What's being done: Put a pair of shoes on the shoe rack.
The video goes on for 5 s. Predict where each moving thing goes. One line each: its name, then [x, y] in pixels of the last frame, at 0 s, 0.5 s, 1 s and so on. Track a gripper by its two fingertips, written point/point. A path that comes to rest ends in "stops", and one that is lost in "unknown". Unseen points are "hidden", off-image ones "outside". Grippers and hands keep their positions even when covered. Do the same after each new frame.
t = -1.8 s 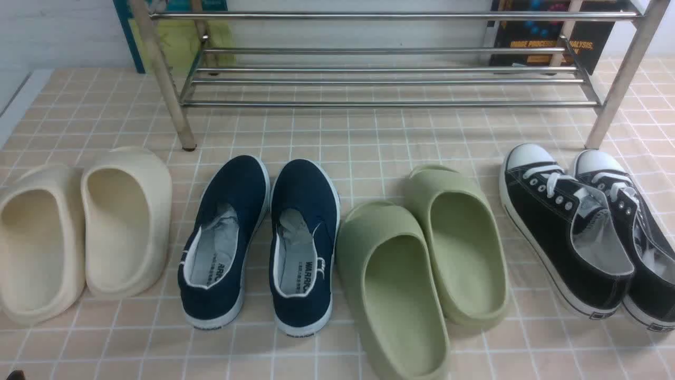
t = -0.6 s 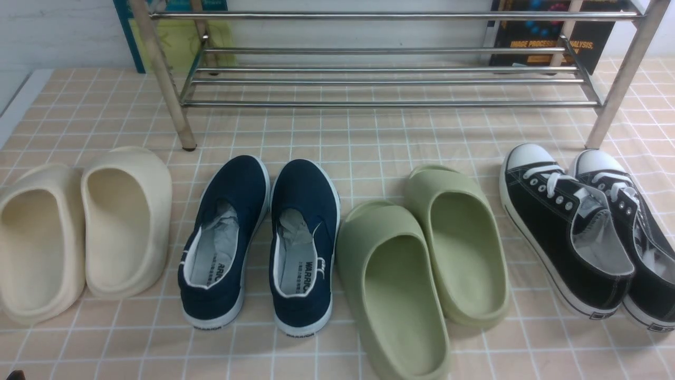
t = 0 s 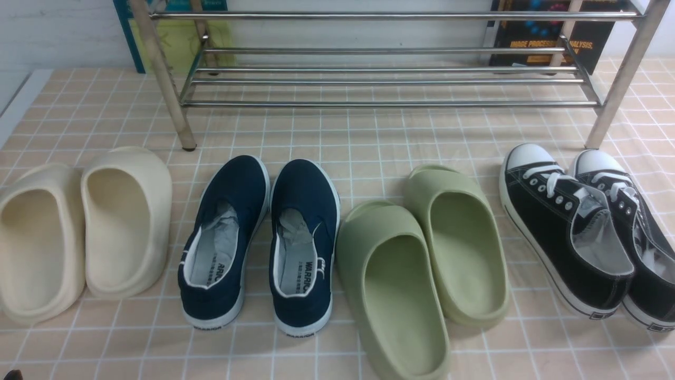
navy slip-on shoe: [223, 242] [223, 242] [223, 242] [223, 242] [223, 242] [228, 211] [239, 142] [253, 93] [262, 77] stops
robot's left gripper: outside/[8, 375] [27, 344]/[22, 325] outside [46, 273]/[52, 273] [180, 244]/[223, 252] [209, 250]/[213, 250] [234, 131]/[238, 131] [252, 93]/[256, 92] [255, 70]/[277, 62] [190, 8]/[224, 7] [249, 217]/[272, 221]

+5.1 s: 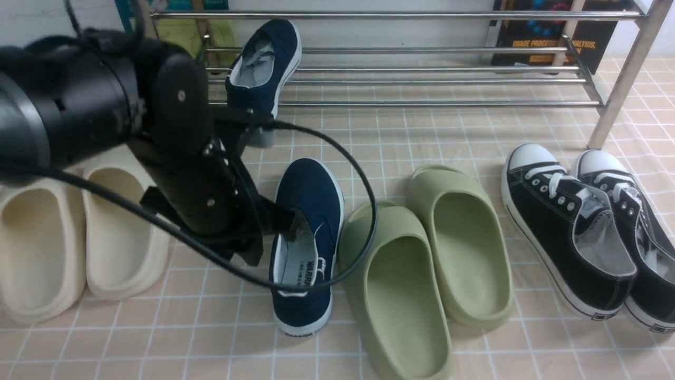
navy slip-on shoe: [305, 247] [305, 247] [331, 142] [329, 98] [330, 67] [326, 71] [323, 78] stops
green slipper: [462, 245] [462, 245] [476, 247] stops
robot's left gripper: [254, 241]/[277, 246] [282, 280]/[316, 285] [306, 184]/[309, 185] [314, 124]/[317, 123] [329, 81]/[332, 80] [310, 74]/[334, 65] outside outside outside outside outside

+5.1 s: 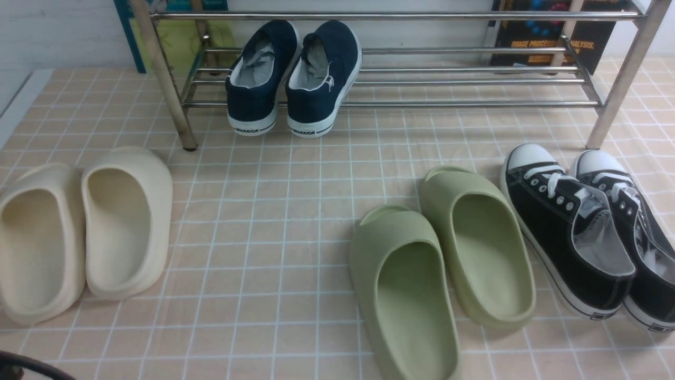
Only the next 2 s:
robot's left gripper: outside outside [14, 373]/[17, 373] stops

